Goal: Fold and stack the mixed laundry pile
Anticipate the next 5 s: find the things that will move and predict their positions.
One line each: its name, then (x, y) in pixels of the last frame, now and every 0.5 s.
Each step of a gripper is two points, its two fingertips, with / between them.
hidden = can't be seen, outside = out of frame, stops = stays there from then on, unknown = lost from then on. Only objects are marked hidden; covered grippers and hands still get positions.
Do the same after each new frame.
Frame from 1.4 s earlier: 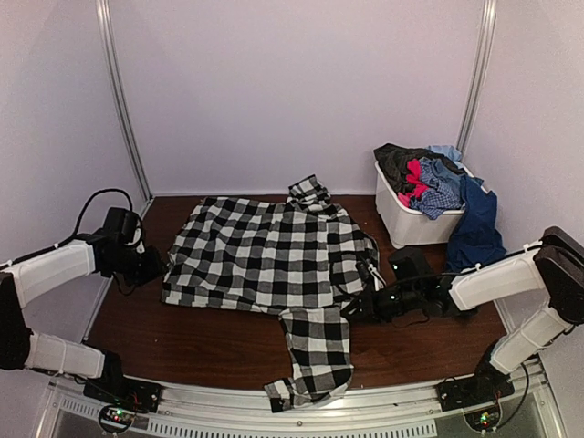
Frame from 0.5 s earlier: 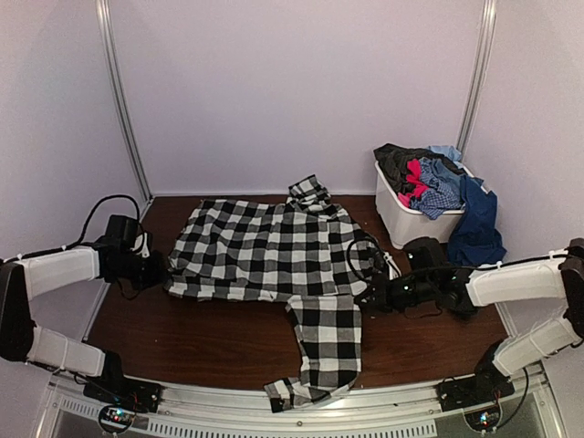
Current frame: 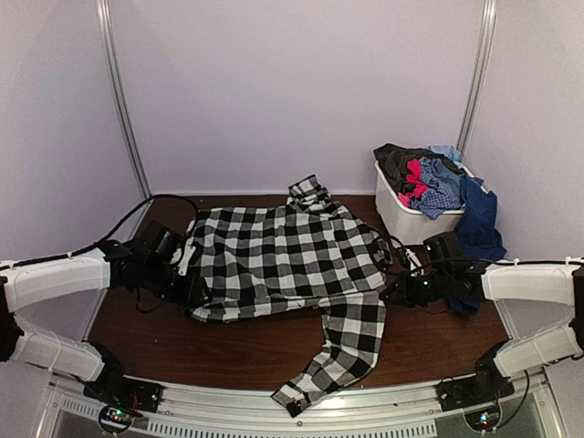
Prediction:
black and white checkered shirt: (298, 277) (299, 278) (300, 279) (300, 280) (300, 280) (299, 279) (299, 279) (298, 278) (294, 264) (292, 266) (291, 274)
robot's left gripper: (194, 297)/(211, 299) (210, 282)/(222, 296) (206, 299)/(213, 314) (201, 306)/(204, 319) (204, 314)/(204, 314) (202, 294)/(202, 294) (199, 291)/(199, 291) (197, 290)/(197, 290) (189, 275)/(189, 275) (189, 266)/(189, 266) (175, 292)/(175, 292)
robot's right gripper: (380, 297)/(380, 297) (390, 299)/(390, 299) (388, 302)/(388, 302) (386, 303)/(386, 303) (382, 305)/(395, 311) (385, 318)/(394, 317) (335, 381)/(343, 362) (331, 401)/(333, 382) (318, 315)/(318, 314) (371, 167)/(372, 166) (356, 250)/(356, 250)

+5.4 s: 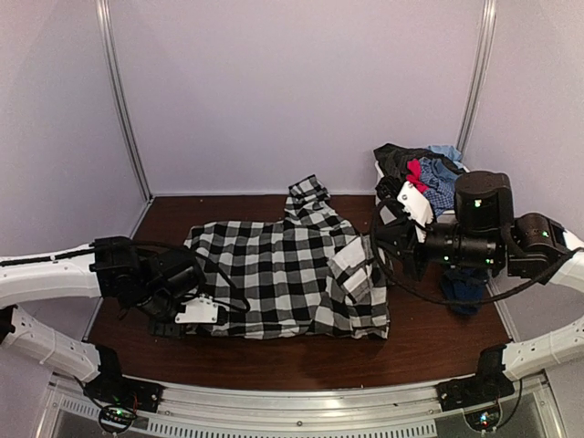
black and white checkered shirt: (291, 276) (305, 256) (293, 276) (288, 276) (285, 271) (284, 265) (284, 262) (282, 263) (281, 261) (278, 263) (276, 264)
robot's left gripper: (184, 321)/(184, 321) (169, 273)/(169, 273) (174, 298)/(174, 298) (179, 284)/(179, 284) (179, 273)/(179, 273) (180, 267)/(180, 267) (180, 269)/(180, 269) (181, 274)/(181, 274) (175, 239)/(184, 260) (143, 196)/(171, 207) (166, 227)/(194, 223)
robot's right gripper: (367, 237)/(368, 237) (400, 178)/(400, 178) (362, 217)/(363, 217) (350, 197)/(351, 197) (324, 177)/(324, 177) (327, 165)/(327, 165) (321, 169)/(321, 169) (317, 180)/(317, 180) (315, 175)/(315, 174) (308, 195)/(308, 195) (273, 223)/(273, 223)

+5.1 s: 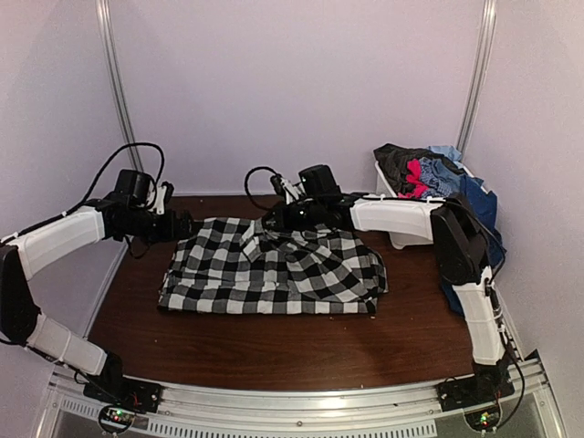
robot's left gripper: (171, 235)/(198, 229) (158, 252)/(177, 256) (169, 252)/(181, 261) (174, 268)/(182, 276) (178, 275)/(178, 275) (171, 263)/(171, 263) (172, 257)/(172, 257) (172, 259)/(173, 259) (153, 228)/(177, 241) (182, 250)/(204, 245) (222, 247)/(238, 238)
robot's right gripper: (261, 223)/(262, 223) (284, 216)/(285, 216) (303, 190)/(303, 191) (306, 194)/(306, 194) (310, 190)/(310, 190) (315, 170)/(315, 171) (323, 168)/(323, 168) (319, 177)/(319, 177) (307, 191)/(307, 191) (272, 222)/(272, 222) (261, 215)/(261, 215)

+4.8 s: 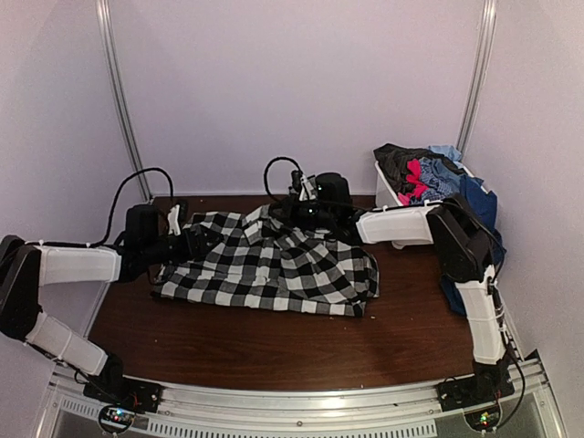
robot's left gripper: (206, 246)/(223, 238) (232, 248)/(244, 238) (242, 241)/(246, 234) (247, 241)/(248, 239) (227, 233)/(227, 233) (202, 266)/(203, 266) (180, 254)/(198, 254) (197, 273)/(214, 268) (209, 269)/(212, 268) (191, 267)/(191, 267) (166, 272)/(182, 275)
robot's right gripper: (266, 211)/(266, 211) (259, 214)/(259, 214) (259, 213)/(259, 213) (259, 215)/(259, 215) (264, 236)/(273, 239) (296, 257)/(310, 254) (313, 276)/(327, 273) (325, 285)/(339, 283) (329, 285)/(342, 283) stops

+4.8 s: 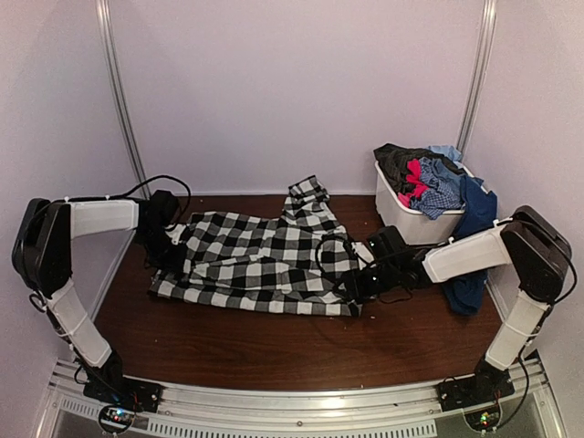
black and white checkered shirt: (269, 260) (272, 271) (276, 281) (278, 291) stops
robot's left gripper: (177, 272)/(181, 272) (174, 251)/(190, 252) (186, 285)/(200, 286) (177, 322)/(192, 320) (163, 217)/(195, 212) (173, 221)/(202, 218) (178, 223)/(205, 222) (173, 222)/(201, 221) (174, 228)/(194, 229) (188, 241)/(203, 244) (197, 245)/(197, 245)
robot's right gripper: (334, 290)/(347, 288) (311, 267)/(325, 264) (312, 284)/(324, 281) (325, 315)/(336, 311) (339, 212)/(356, 209) (338, 209)/(352, 208) (332, 228)/(344, 226) (328, 229)/(340, 224) (332, 228)/(333, 228) (332, 224)/(332, 224) (329, 220)/(339, 218)

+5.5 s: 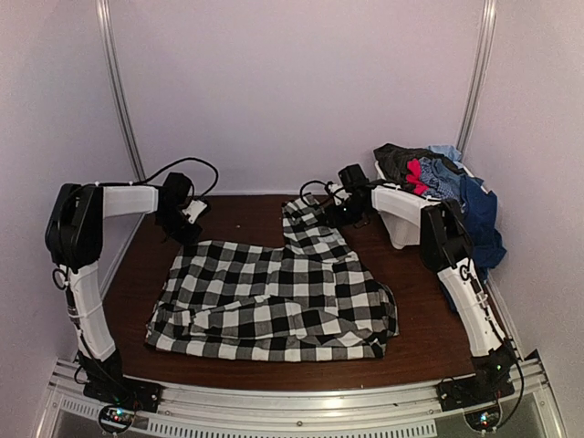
robot's left gripper: (193, 241)/(193, 242) (175, 228)/(188, 235) (175, 222)/(186, 227) (186, 239)/(196, 241) (186, 240)/(196, 243) (194, 241)/(201, 250) (193, 241)/(195, 244) (192, 239)/(192, 239) (187, 239)/(187, 239) (180, 252)/(180, 252) (167, 231)/(177, 242)
robot's right gripper: (326, 224)/(339, 221) (322, 226)/(334, 221) (325, 225)/(325, 224) (327, 199)/(328, 199) (324, 200)/(324, 200) (325, 204)/(325, 204) (326, 204)/(326, 204) (329, 200)/(330, 200) (326, 204)/(327, 204) (334, 220)/(334, 220) (337, 250)/(338, 250)

